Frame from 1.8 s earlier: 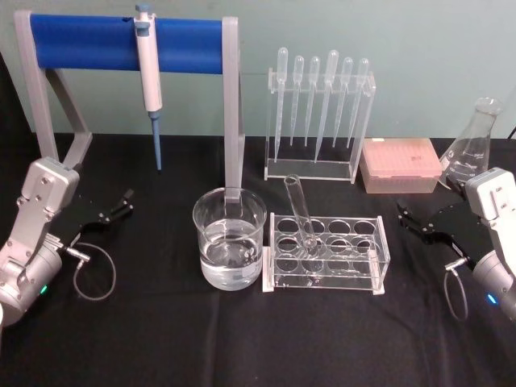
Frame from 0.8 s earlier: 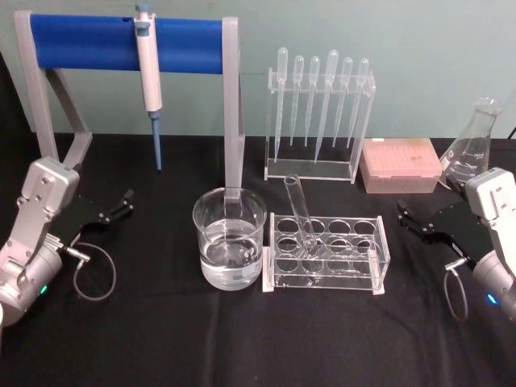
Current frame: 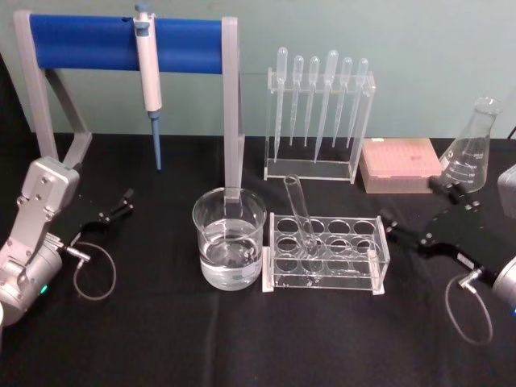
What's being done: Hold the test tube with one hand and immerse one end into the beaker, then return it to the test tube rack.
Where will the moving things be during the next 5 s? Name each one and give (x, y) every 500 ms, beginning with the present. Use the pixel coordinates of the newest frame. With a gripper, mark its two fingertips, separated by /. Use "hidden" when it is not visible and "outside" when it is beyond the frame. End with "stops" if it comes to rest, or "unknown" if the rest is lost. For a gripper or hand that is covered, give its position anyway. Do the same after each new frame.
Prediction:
glass test tube: (304, 224) (304, 224) (304, 224) (305, 223) (309, 216) (319, 186) (325, 168) stops
robot's right gripper: (382, 220)/(426, 187) (309, 245)/(341, 200) (280, 230)/(311, 187) (280, 218)/(302, 191) (292, 203)/(300, 193) (310, 152)/(320, 144) stops

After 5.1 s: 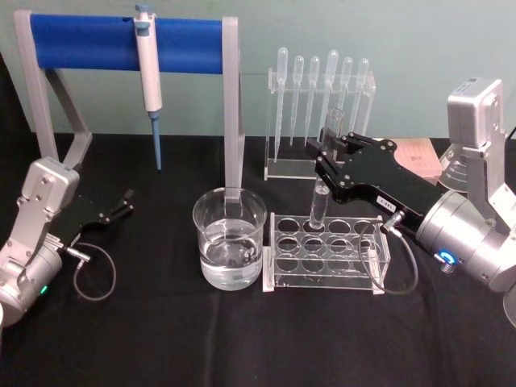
glass test tube: (325, 168) (325, 168) (325, 168) (325, 168) (303, 159) (275, 149) (248, 139) (231, 185) (231, 211) stops
robot's right gripper: (311, 149)/(322, 141) (311, 149)/(322, 141) (311, 149)/(322, 141) (311, 149)/(322, 141) (311, 149)/(322, 141) (304, 142)/(315, 134) (229, 120)/(239, 111) (213, 167)/(222, 158) (216, 196)/(224, 188) stops

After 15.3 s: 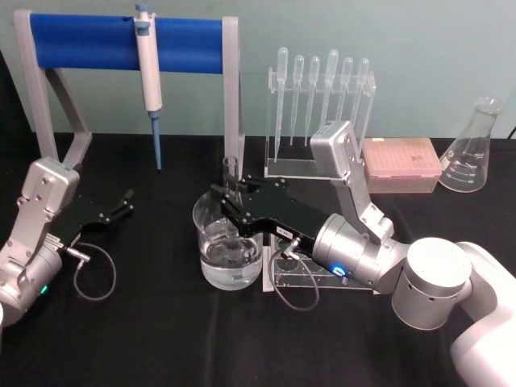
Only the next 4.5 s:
glass test tube: (231, 210) (232, 202) (250, 143) (307, 145) (321, 185) (316, 199) (311, 214) (308, 220) stops
robot's right gripper: (216, 194)/(225, 186) (216, 185)/(225, 176) (227, 106)/(238, 97) (296, 129)/(307, 121) (306, 165)/(316, 157) (295, 176)/(305, 168) (293, 195)/(302, 187) (284, 211)/(297, 199) (304, 232)/(336, 205) (412, 214)/(465, 193)

